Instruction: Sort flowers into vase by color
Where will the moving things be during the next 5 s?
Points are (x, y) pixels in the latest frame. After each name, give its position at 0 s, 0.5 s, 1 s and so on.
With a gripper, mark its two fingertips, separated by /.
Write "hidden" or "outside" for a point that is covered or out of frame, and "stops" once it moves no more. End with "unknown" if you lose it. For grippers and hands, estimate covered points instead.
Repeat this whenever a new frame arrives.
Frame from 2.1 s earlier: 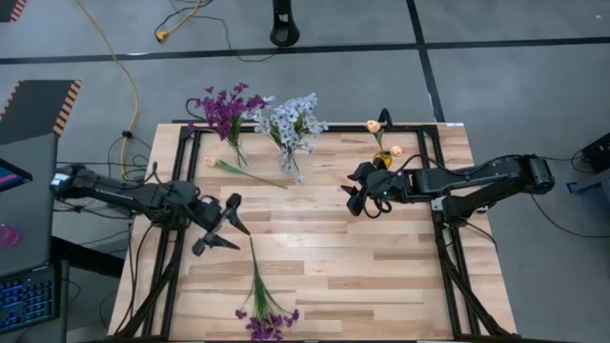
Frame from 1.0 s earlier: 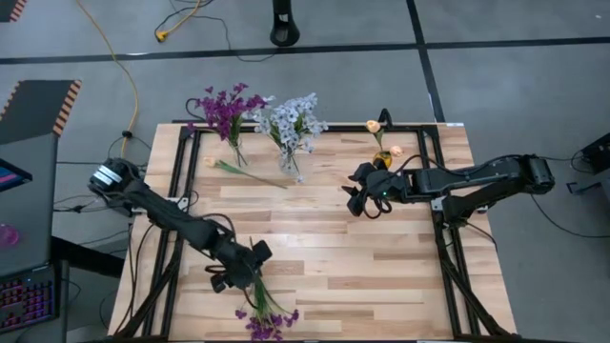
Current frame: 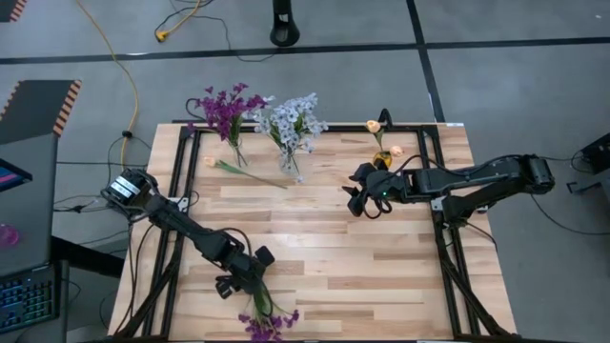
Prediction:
purple flower bunch: (265, 306) (273, 302) (287, 277) (289, 216) (243, 168) (233, 142) (237, 125) (244, 121) (245, 117) (240, 109) (239, 107)
robot's left gripper: (260, 281)/(252, 287) (257, 282)/(255, 284) (265, 271)/(264, 271) (267, 214)/(267, 214) (246, 172)/(246, 172) (239, 150)/(239, 150) (242, 134)/(242, 134) (246, 128)/(246, 128) (248, 127)/(248, 127) (242, 122)/(242, 122) (237, 118)/(237, 118)

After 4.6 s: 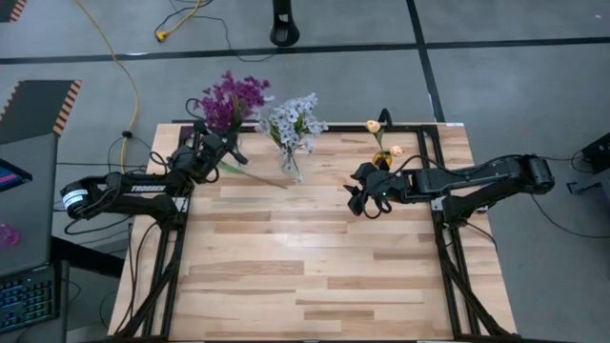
purple flower bunch: (239, 108) (239, 106) (238, 105) (237, 104) (237, 105) (238, 109) (237, 113) (236, 117) stops
robot's left gripper: (241, 121)/(241, 121) (237, 118)/(237, 118) (236, 119)/(236, 119) (238, 123)/(239, 123) (239, 124)/(239, 124) (237, 123)/(241, 125) (236, 123)/(246, 129) (230, 124)/(240, 131) (230, 132)/(239, 142) (234, 137)/(241, 146) (247, 154)/(251, 164)

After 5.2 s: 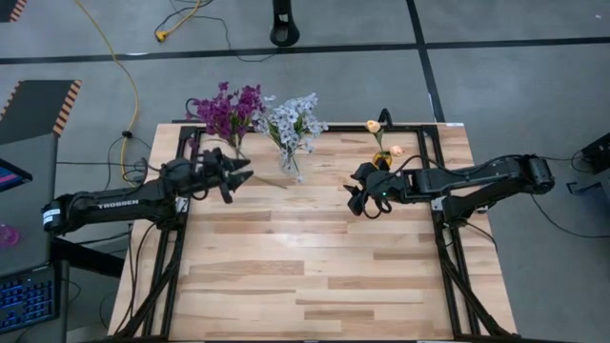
robot's left gripper: (250, 162)/(253, 171) (249, 174)/(253, 181) (243, 181)/(249, 183) (242, 181)/(250, 180) (250, 174)/(257, 172) (250, 174)/(258, 171) (239, 175)/(245, 173) (225, 170)/(230, 167) (219, 167)/(224, 163) stops

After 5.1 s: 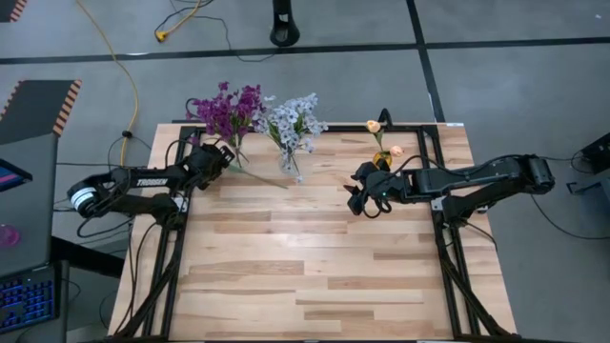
peach tulip with long stem: (238, 171) (238, 172) (236, 176) (235, 181) (235, 186) (237, 191) (246, 194) (262, 195) (281, 198) (290, 201) (294, 200)
robot's left gripper: (222, 166)/(227, 161) (223, 164)/(225, 163) (224, 164)/(224, 164) (225, 165)/(225, 165) (224, 168)/(224, 168) (240, 173)/(240, 173) (244, 181)/(244, 181) (260, 185)/(260, 185) (285, 193)/(285, 193) (296, 196)/(296, 196) (295, 193)/(295, 198)
robot's right gripper: (344, 186)/(351, 178) (344, 186)/(351, 178) (344, 186)/(351, 178) (345, 187)/(352, 178) (345, 187)/(352, 178) (341, 189)/(347, 180) (330, 190)/(335, 181) (307, 194)/(311, 185) (289, 212)/(291, 200) (287, 212)/(289, 201) (289, 208)/(289, 207)

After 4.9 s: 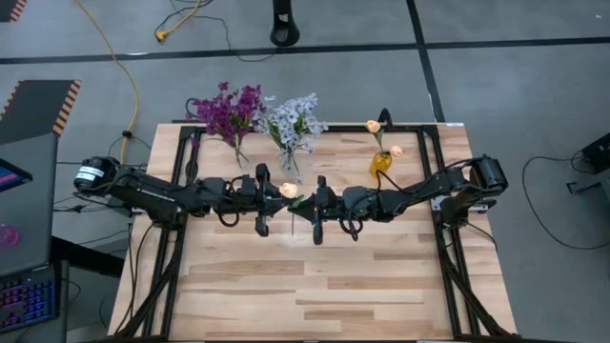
peach tulip with long stem: (292, 201) (312, 196) (356, 171) (387, 154) (407, 147) (418, 140) (418, 131) (414, 127) (409, 127) (411, 126) (417, 122)
robot's left gripper: (296, 194)/(296, 198) (270, 181)/(271, 190) (248, 184)/(248, 184) (239, 187)/(239, 187) stops
robot's right gripper: (288, 209)/(289, 207) (308, 203)/(308, 201) (347, 178)/(348, 176) (379, 159)/(380, 158) (390, 150)/(390, 148) (407, 137)/(408, 136) (417, 121)/(418, 119) (410, 126)/(411, 124) (403, 126)/(404, 125) (403, 122)/(404, 121) (409, 121)/(410, 120)

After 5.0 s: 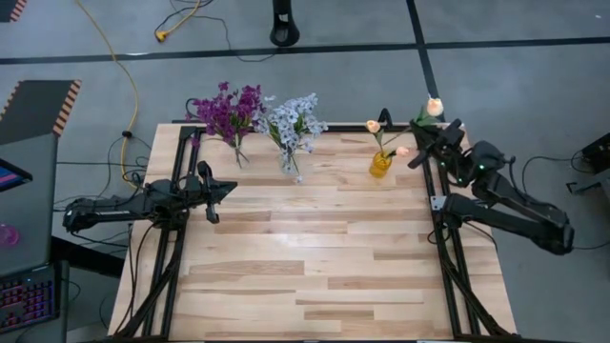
peach tulip with long stem: (417, 122) (418, 129) (418, 130) (417, 131) (405, 143) (405, 147) stops
robot's right gripper: (409, 121)/(410, 120) (409, 130)/(410, 129) (409, 131)/(410, 130) (409, 131)/(410, 130) (400, 143)/(401, 142) (399, 144)/(401, 142) (398, 145)/(406, 137) (417, 146)/(426, 138) (430, 157)/(433, 148) (399, 162)/(399, 162) (386, 174)/(386, 174)

